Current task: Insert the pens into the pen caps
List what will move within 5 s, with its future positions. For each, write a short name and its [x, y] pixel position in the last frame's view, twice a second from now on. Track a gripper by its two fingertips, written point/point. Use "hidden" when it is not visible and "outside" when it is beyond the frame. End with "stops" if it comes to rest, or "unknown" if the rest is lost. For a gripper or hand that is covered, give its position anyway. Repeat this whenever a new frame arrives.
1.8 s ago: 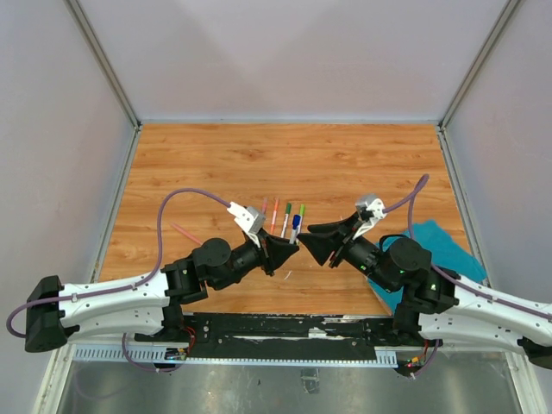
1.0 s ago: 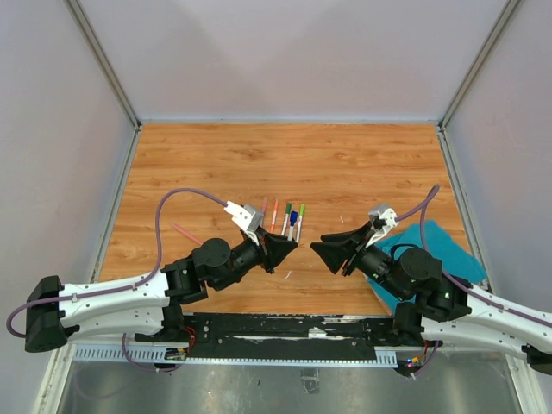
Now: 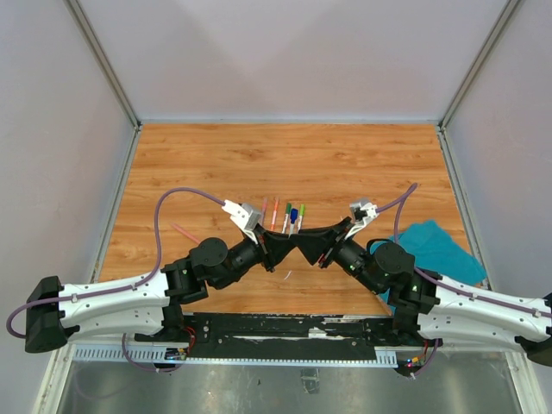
white marker with blue cap: [292, 227] [292, 227] [292, 228] [300, 221] [312, 213] [322, 222] [327, 233] [323, 234] [315, 231] [310, 227] [310, 227]
robot's left gripper: [297, 239]/[298, 239] [297, 239]/[298, 239] [297, 240]/[298, 240] [295, 239]/[300, 243] [289, 236]/[302, 245] [277, 233]/[297, 240] [272, 230]/[292, 236] [267, 230]/[288, 235] [263, 229]/[284, 234] [258, 231]/[279, 235] [256, 231]/[277, 235]
robot's right gripper: [291, 235]/[298, 230] [291, 233]/[297, 230] [287, 232]/[291, 230] [288, 231]/[290, 230] [310, 212]/[312, 212] [325, 221]/[327, 221] [326, 233]/[328, 234] [319, 234]/[321, 234] [315, 233]/[317, 233] [307, 226]/[315, 227] [310, 227]/[320, 228]

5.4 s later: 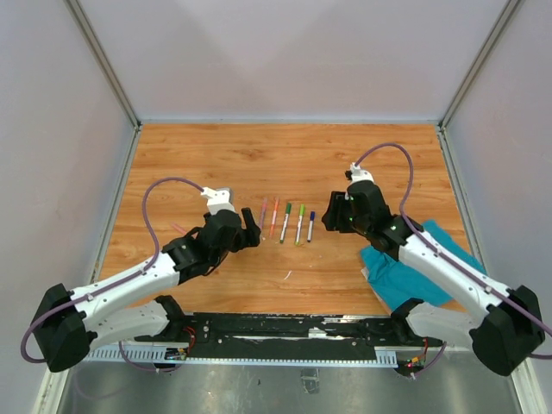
salmon pink pen: [189, 235] [189, 235] [189, 235] [188, 235] [188, 235] [211, 229] [245, 222] [273, 235] [288, 243] stops
robot's left gripper: [235, 231]/[258, 229] [183, 234]/[206, 217] [172, 241]/[189, 226] [177, 242]/[189, 231] [184, 233]/[186, 231] [195, 225]/[197, 224] [245, 218]/[247, 218] [274, 232]/[276, 233] [289, 242]/[290, 243] [291, 241]/[293, 242] [290, 241]/[297, 247]
robot's right gripper: [324, 218]/[339, 218] [338, 230]/[356, 229] [339, 235]/[356, 234] [337, 236]/[355, 236] [337, 238]/[354, 238] [340, 236]/[358, 236] [343, 228]/[360, 226] [324, 221]/[338, 220] [298, 229]/[310, 228] [295, 228]/[301, 228] [296, 228]/[297, 228]

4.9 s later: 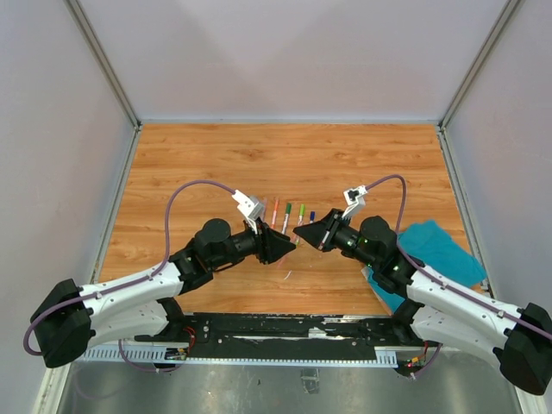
salmon pink pen: [292, 244] [291, 243] [290, 242] [290, 243] [291, 245] [291, 245] [290, 246] [288, 245] [284, 242] [278, 235] hidden
robot's left gripper: [290, 240]/[296, 246] [295, 247]/[296, 247] [293, 246]/[293, 247] [292, 251]/[292, 251] [292, 253]/[292, 254] [292, 253]/[292, 254] [292, 254]/[292, 255] [291, 256]/[291, 257] [290, 254]/[290, 255] [278, 241]/[278, 241] [255, 229]/[256, 229]
robot's right gripper: [295, 228]/[297, 228] [297, 228]/[298, 228] [311, 229]/[326, 216] [308, 257]/[324, 223] [298, 264]/[306, 226] [297, 262]/[305, 225] [295, 263]/[302, 226] [290, 268]/[296, 230] [293, 259]/[305, 222] [310, 247]/[331, 215] [314, 245]/[342, 223]

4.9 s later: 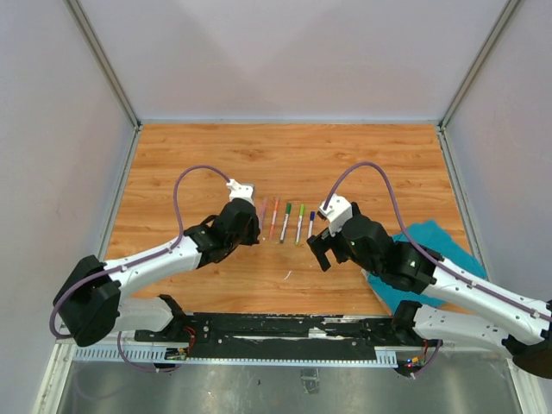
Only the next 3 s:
robot's left gripper: [257, 230]/[258, 230] [244, 223]/[245, 223] [249, 218]/[250, 218] [248, 217]/[252, 217] [246, 216]/[254, 217] [231, 187]/[251, 188] [201, 206]/[230, 205]
robot's right gripper: [313, 247]/[340, 225] [324, 245]/[353, 226] [325, 251]/[353, 231] [325, 252]/[353, 233] [331, 247]/[361, 229] [354, 231]/[388, 219] [392, 223]/[428, 222]

